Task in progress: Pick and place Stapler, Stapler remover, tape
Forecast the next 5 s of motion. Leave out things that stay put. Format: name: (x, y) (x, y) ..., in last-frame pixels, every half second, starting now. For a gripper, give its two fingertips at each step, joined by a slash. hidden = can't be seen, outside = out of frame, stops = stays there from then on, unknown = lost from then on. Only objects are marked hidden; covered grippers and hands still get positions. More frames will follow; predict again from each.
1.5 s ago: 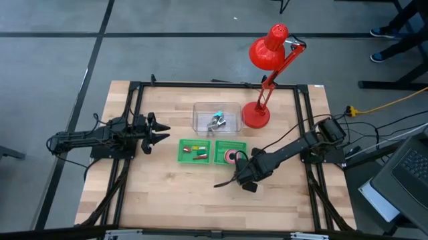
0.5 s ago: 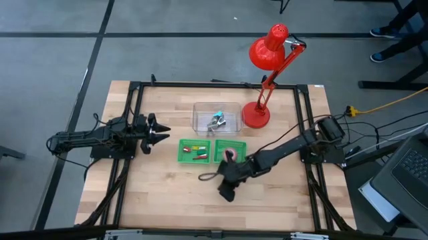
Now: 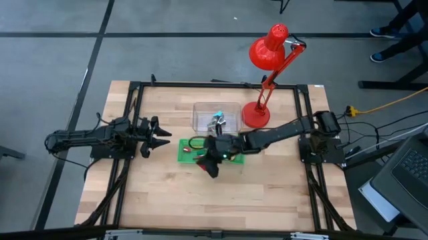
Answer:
red stapler: (203, 165) (197, 149) (191, 133) (189, 127) (188, 127) (187, 135) (186, 143) (186, 150) (185, 153) stops
robot's left gripper: (172, 135)/(170, 141) (175, 134)/(173, 140) (184, 128)/(183, 135) (188, 120)/(186, 129) (187, 122)/(186, 125) (187, 130)/(186, 131) (184, 149)/(183, 150) (189, 150)/(188, 152) (189, 149)/(188, 152) (184, 138)/(183, 141) (180, 134)/(180, 137)
robot's right gripper: (198, 165)/(198, 164) (189, 137)/(189, 137) (184, 126)/(184, 126) (183, 123)/(183, 123) (182, 120)/(182, 120) (181, 123)/(183, 120) (182, 127)/(184, 122) (182, 127)/(184, 121) (184, 132)/(186, 126) (197, 151)/(198, 144) (199, 151)/(196, 145)

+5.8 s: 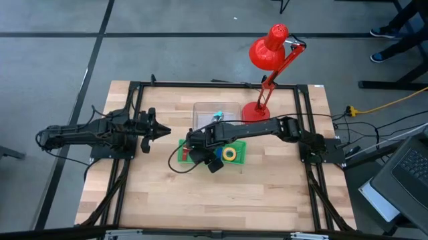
robot's right gripper: (202, 160)/(198, 154) (203, 158)/(199, 153) (206, 157)/(203, 154) (201, 151)/(200, 150) (193, 147)/(193, 145) (205, 152)/(205, 150) (216, 154)/(216, 152) (229, 150)/(230, 149) (226, 156)/(226, 154) (228, 158)/(228, 155) (229, 163)/(229, 156)

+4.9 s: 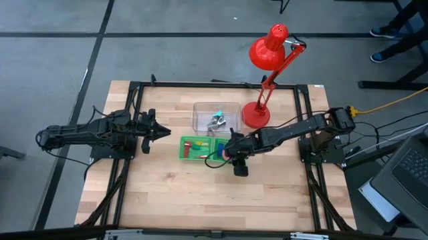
robot's left gripper: (171, 131)/(171, 133) (171, 131)/(171, 133) (171, 131)/(171, 133) (171, 131)/(171, 133) (171, 131)/(171, 133) (171, 131)/(171, 133) (171, 131)/(171, 133) (171, 131)/(171, 133) (170, 125)/(170, 127) (167, 120)/(167, 122) (170, 131)/(170, 133)
robot's right gripper: (229, 163)/(228, 156) (230, 160)/(229, 150) (233, 154)/(232, 144) (256, 136)/(257, 127) (269, 129)/(269, 120) (269, 129)/(271, 119) (268, 139)/(268, 129) stops

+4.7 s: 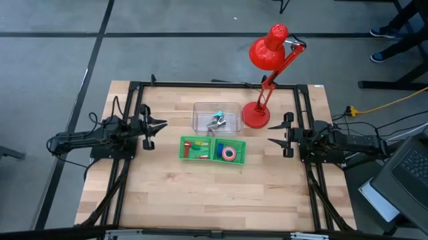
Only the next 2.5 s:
robot's left gripper: (167, 121)/(167, 123) (169, 131)/(169, 133) stops

